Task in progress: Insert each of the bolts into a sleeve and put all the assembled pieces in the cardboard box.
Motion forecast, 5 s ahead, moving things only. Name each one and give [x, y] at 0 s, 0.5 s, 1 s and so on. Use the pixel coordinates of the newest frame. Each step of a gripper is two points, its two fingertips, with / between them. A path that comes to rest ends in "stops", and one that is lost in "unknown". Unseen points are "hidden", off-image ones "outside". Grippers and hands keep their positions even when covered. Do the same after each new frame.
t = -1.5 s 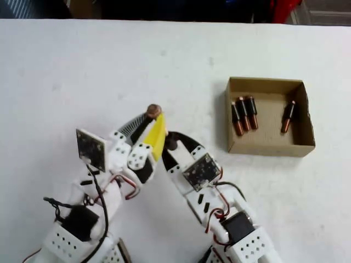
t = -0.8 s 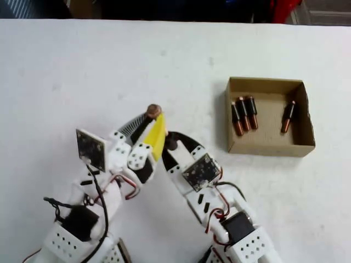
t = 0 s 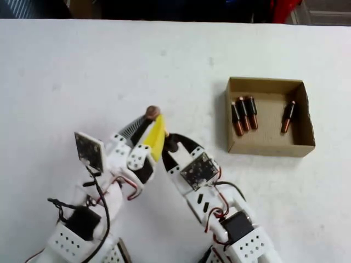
copper bolt: [159, 122] [162, 129] [166, 136] [168, 141] [169, 143] [171, 145] [187, 138] [210, 133] [236, 123] [250, 96] hidden
black sleeve: [172, 145] [171, 144] [170, 144] [169, 143] [170, 145] [171, 146] [188, 139] [211, 135] [236, 123] [249, 96] hidden
left gripper: [150, 115]/[162, 114] [153, 121]/[173, 123] [156, 127]/[183, 133] [147, 126]/[174, 132] [119, 112]/[134, 116] [92, 99]/[94, 99] [97, 128]/[99, 128] [102, 147]/[105, 147] [99, 160]/[102, 160] [97, 171]/[100, 171] [97, 171]/[100, 172]
right gripper: [163, 141]/[171, 134] [162, 141]/[170, 133] [162, 141]/[170, 133] [161, 141]/[170, 133] [162, 141]/[171, 133] [162, 141]/[172, 134] [179, 135]/[190, 128] [201, 129]/[214, 123] [226, 117]/[240, 111] [247, 97]/[259, 93] [267, 106]/[277, 105]

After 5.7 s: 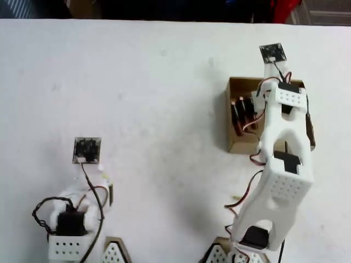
right gripper: [264, 107]/[278, 106] [253, 93]/[265, 90] [244, 94]/[254, 89] [244, 126]/[253, 123] [249, 156]/[256, 155] [248, 160]/[255, 158] [238, 164]/[244, 162] [237, 168]/[242, 167] [246, 171]/[251, 171] [253, 174]/[257, 174] [250, 175]/[254, 175]

